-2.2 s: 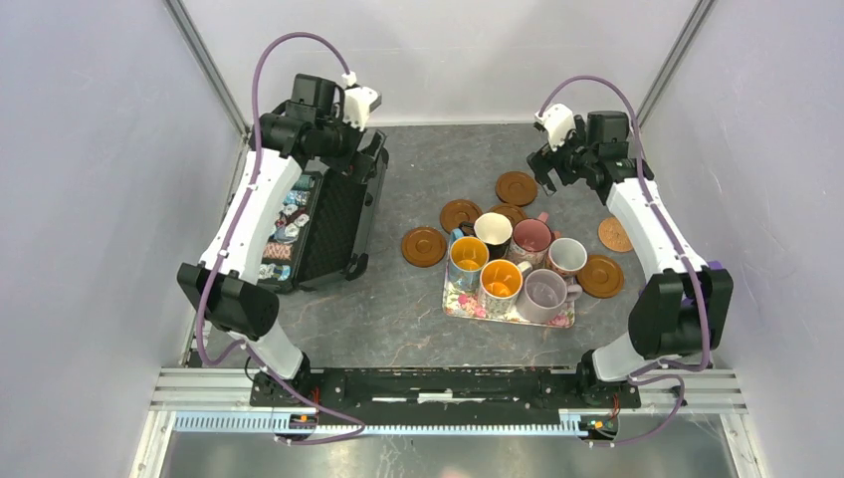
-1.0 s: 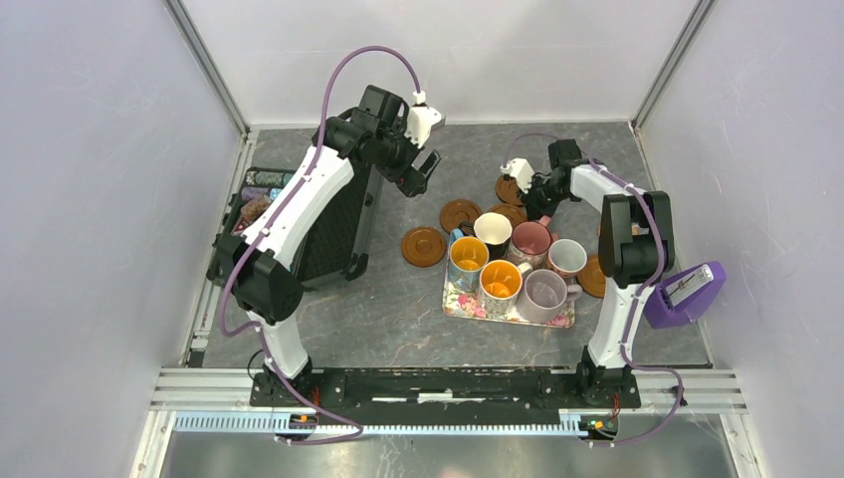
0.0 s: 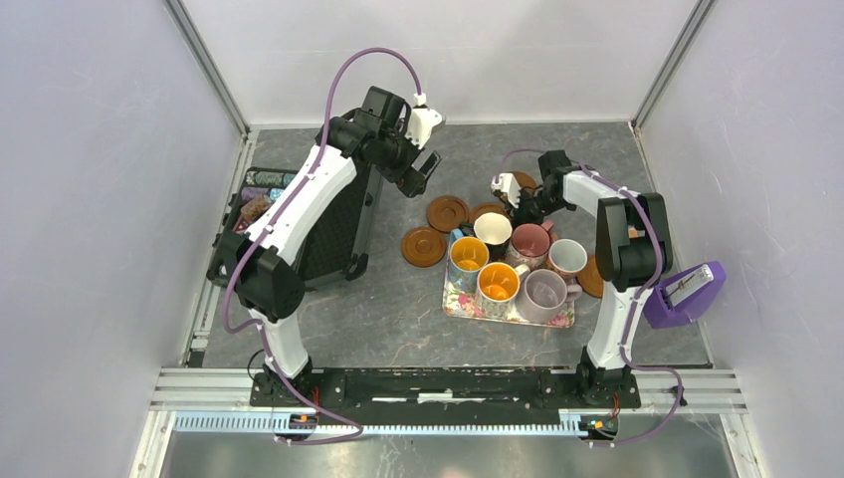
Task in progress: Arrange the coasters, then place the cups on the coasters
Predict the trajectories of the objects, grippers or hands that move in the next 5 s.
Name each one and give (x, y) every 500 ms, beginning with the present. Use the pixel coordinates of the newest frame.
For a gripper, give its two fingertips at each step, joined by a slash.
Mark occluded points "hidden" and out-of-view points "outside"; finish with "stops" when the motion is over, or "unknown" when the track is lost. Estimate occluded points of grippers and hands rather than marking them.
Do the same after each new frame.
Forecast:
floral tray: (509, 288) (509, 288) (509, 288) (509, 288) (509, 288) (509, 288) (509, 288) (509, 288) (507, 293) (504, 302) (500, 308)
blue mug with yellow interior: (467, 260) (466, 260) (467, 260) (467, 260) (467, 260) (467, 260) (467, 260) (467, 260) (464, 265) (459, 274) (456, 280)
black mug with cream interior: (492, 235) (492, 235) (492, 235) (492, 235) (492, 235) (492, 235) (492, 235) (492, 235) (489, 240) (484, 248) (481, 254)
pink mug: (529, 246) (529, 248) (529, 248) (529, 248) (529, 248) (529, 248) (529, 248) (528, 248) (525, 253) (521, 262) (518, 268)
small mug with white interior: (566, 257) (566, 257) (566, 257) (566, 257) (566, 257) (566, 257) (566, 257) (566, 257) (564, 262) (560, 270) (557, 276)
white mug with orange interior: (497, 288) (496, 288) (496, 288) (496, 288) (496, 288) (496, 288) (496, 288) (496, 288) (494, 293) (490, 304) (487, 310)
lilac mug: (543, 296) (547, 297) (547, 297) (547, 297) (547, 297) (547, 297) (547, 297) (547, 297) (546, 302) (543, 311) (540, 317)
robot's left gripper: (398, 166)/(424, 191) (399, 168)/(424, 192) (406, 181)/(430, 204) (432, 193)/(448, 206) (450, 197)/(459, 201) (455, 213)/(462, 217) (452, 229)/(459, 233) (452, 239)/(458, 242) (452, 245)/(454, 246) (447, 254)/(449, 255) (442, 261)/(443, 262)
robot's right gripper: (511, 234)/(511, 234) (507, 240)/(507, 240) (508, 236)/(510, 228) (535, 226)/(542, 216) (557, 235)/(566, 228) (559, 245)/(567, 238) (559, 247)/(566, 241) (557, 249)/(561, 245) (555, 251)/(558, 248) (551, 259)/(554, 256) (548, 267)/(551, 263)

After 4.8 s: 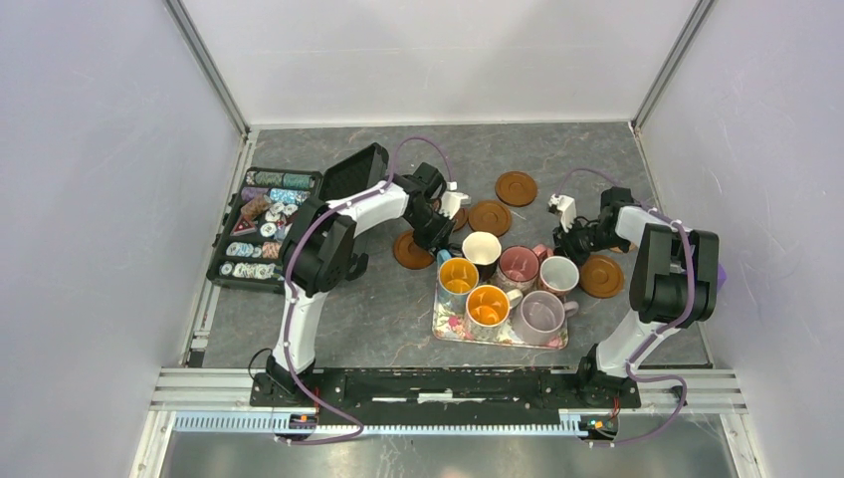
brown wooden coaster: (447, 214) (447, 214) (447, 214) (447, 214) (447, 214) (447, 214) (450, 207) (454, 195) (457, 188) stops
brown wooden coaster: (489, 218) (489, 218) (489, 218) (489, 218) (489, 218) (489, 218) (499, 207) (517, 187) (524, 179) stops
robot's left gripper: (443, 262)/(444, 263) (434, 251)/(437, 253) (425, 224)/(435, 232) (438, 172)/(459, 194) (438, 192)/(455, 213) (441, 192)/(456, 212) (441, 198)/(453, 213) (444, 177)/(455, 190) (450, 158)/(465, 175) (453, 147)/(472, 168) (443, 173)/(461, 196)
robot's right gripper: (548, 266)/(551, 263) (556, 266)/(561, 261) (563, 252)/(573, 243) (545, 209)/(566, 191) (502, 211)/(520, 189) (499, 208)/(519, 187) (505, 192)/(525, 179) (536, 179)/(558, 170) (544, 180)/(570, 171) (540, 178)/(562, 167) (524, 193)/(539, 184)

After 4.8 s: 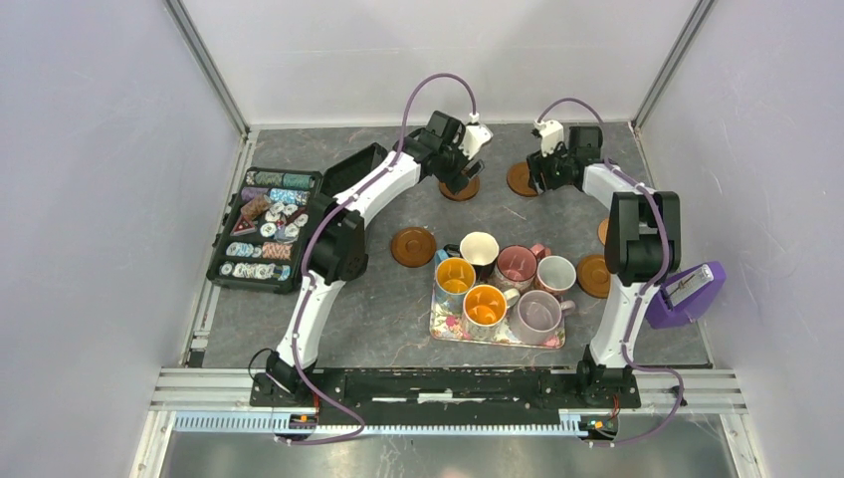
robot's left gripper: (447, 165)/(466, 187) (435, 183)/(450, 208) (422, 204)/(432, 230) (422, 205)/(432, 231) (418, 204)/(425, 230) stops
robot's right gripper: (530, 184)/(547, 175) (516, 193)/(530, 183) (498, 197)/(512, 185) (515, 188)/(530, 178) (516, 190)/(530, 181) (501, 198)/(514, 188) (521, 180)/(539, 171) (551, 161)/(572, 154) (565, 164)/(590, 157) (567, 169)/(589, 163) (572, 181)/(591, 177)

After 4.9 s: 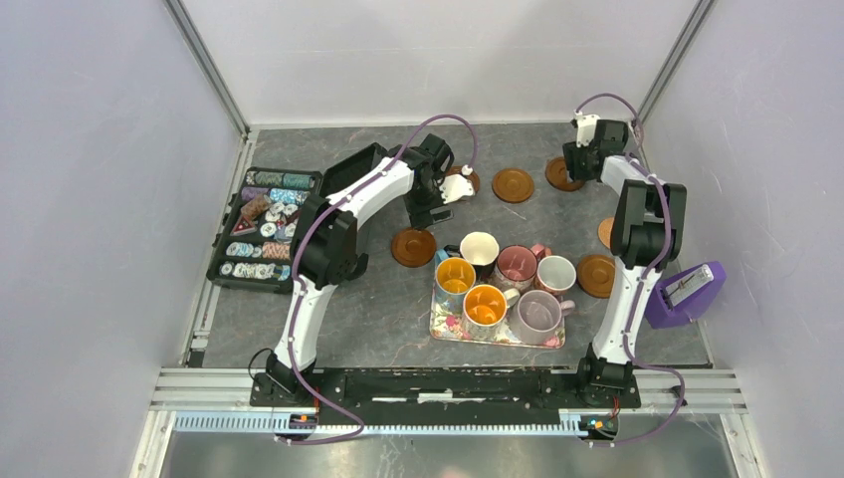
floral tray: (498, 308) (498, 308) (498, 308) (498, 308) (498, 308) (498, 308) (496, 319) (495, 328) stops
blue mug with yellow interior: (454, 280) (454, 280) (454, 280) (454, 280) (454, 280) (454, 280) (452, 291) (449, 300) stops
black mug with cream interior: (479, 255) (479, 255) (479, 255) (479, 255) (479, 255) (479, 255) (477, 265) (474, 274) stops
pink mug: (516, 268) (516, 268) (516, 268) (516, 268) (516, 268) (516, 268) (515, 278) (512, 286) stops
small mug with white interior: (555, 276) (555, 276) (555, 276) (555, 276) (555, 276) (555, 276) (554, 287) (553, 295) stops
white mug with orange interior: (485, 310) (485, 310) (485, 310) (485, 310) (485, 310) (485, 310) (483, 322) (482, 332) stops
lilac mug: (538, 317) (538, 317) (538, 317) (538, 317) (538, 317) (538, 317) (536, 328) (534, 336) stops
robot's left gripper: (414, 202)/(421, 230) (412, 199)/(419, 225) (436, 198)/(445, 222) (454, 213)/(458, 224) (455, 237)/(455, 238) (451, 253)/(451, 253) (446, 264)/(446, 264) (442, 275)/(442, 275) (439, 216)/(445, 236) (402, 228)/(412, 250) (399, 231)/(408, 253)
robot's right gripper: (570, 177)/(590, 173) (571, 188)/(595, 184) (555, 189)/(580, 178) (550, 222)/(558, 214) (545, 234)/(545, 234) (534, 252)/(534, 252) (527, 268)/(527, 268) (521, 276)/(521, 276) (540, 239)/(548, 230) (588, 249)/(601, 237) (594, 270)/(607, 255)

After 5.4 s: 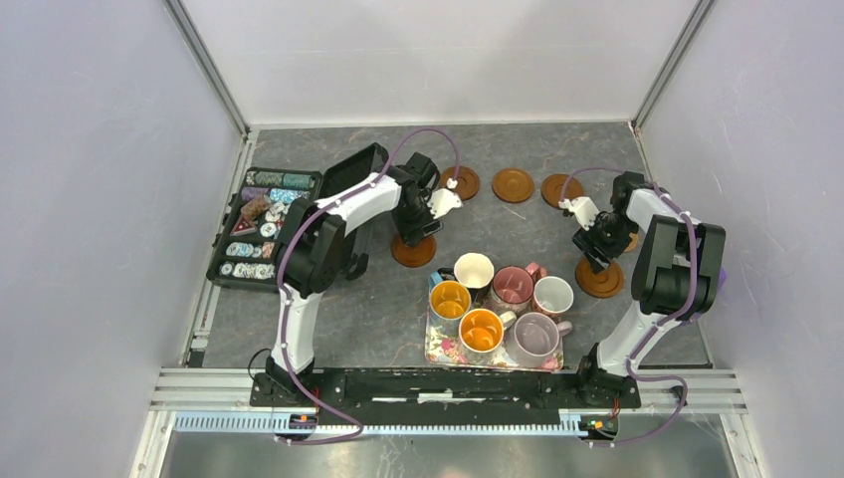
brown wooden coaster: (413, 247) (426, 243) (440, 241) (449, 240) stops
brown wooden coaster: (599, 276) (584, 267) (553, 248) (530, 236) (520, 236) stops
light woven coaster: (617, 234) (617, 234) (617, 234) (617, 234) (617, 234) (617, 234) (617, 234) (617, 234) (612, 237) (599, 246) (579, 243)
robot's left gripper: (406, 228)/(414, 247) (421, 224)/(426, 235) (440, 222)/(445, 232) (444, 222)/(449, 232) (442, 219)/(448, 229) (440, 213)/(450, 231) (437, 197)/(453, 223) stops
robot's right gripper: (593, 271)/(605, 257) (578, 261)/(590, 249) (547, 239)/(558, 227) (523, 229)/(533, 218) (513, 230)/(524, 218) (511, 233)/(523, 220) (564, 205)/(585, 193) (615, 223)/(638, 215) (609, 238)/(626, 232) (593, 250)/(609, 243) (571, 242)/(586, 234)

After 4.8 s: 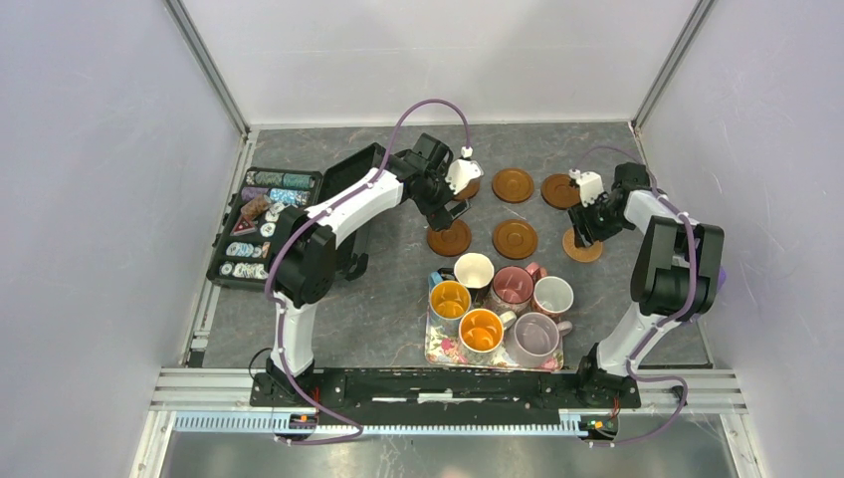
robot's left gripper: (433, 200)/(449, 227) (432, 200)/(448, 227) (430, 199)/(446, 226) (428, 195)/(445, 222) (427, 194)/(444, 220) (425, 194)/(443, 220) (426, 193)/(443, 220) (425, 194)/(442, 221) (417, 205)/(434, 233) (420, 217)/(436, 246) (421, 224)/(435, 253)
robot's right gripper: (575, 244)/(591, 236) (565, 240)/(581, 233) (558, 198)/(581, 187) (540, 186)/(562, 171) (538, 190)/(559, 175) (546, 192)/(567, 177) (551, 191)/(573, 175) (550, 178)/(562, 149) (555, 267)/(555, 234) (553, 285)/(555, 253) (539, 267)/(536, 250)

